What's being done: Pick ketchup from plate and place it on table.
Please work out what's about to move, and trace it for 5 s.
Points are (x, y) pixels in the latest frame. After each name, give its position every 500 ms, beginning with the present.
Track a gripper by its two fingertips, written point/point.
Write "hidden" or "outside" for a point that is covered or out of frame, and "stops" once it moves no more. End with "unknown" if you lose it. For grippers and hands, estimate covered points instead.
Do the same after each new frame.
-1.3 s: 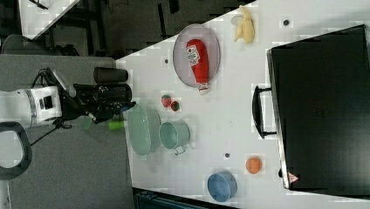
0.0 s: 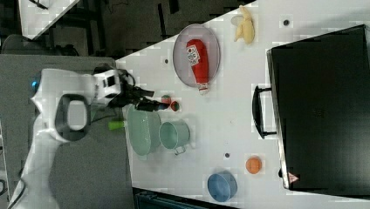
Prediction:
red ketchup bottle: (198, 64) (198, 64) (198, 64) (198, 63) (198, 62) (193, 68) (174, 75) (151, 85) (181, 102) (211, 119) (221, 124)
black robot gripper: (169, 106)/(154, 94) (186, 91)/(172, 85) (201, 77)/(189, 76) (207, 69)/(197, 69) (208, 62)/(201, 64) (204, 68)/(196, 68) (185, 77)/(176, 77) (162, 90)/(153, 90) (192, 108)/(182, 104) (221, 125)/(211, 118) (215, 124)/(201, 113)

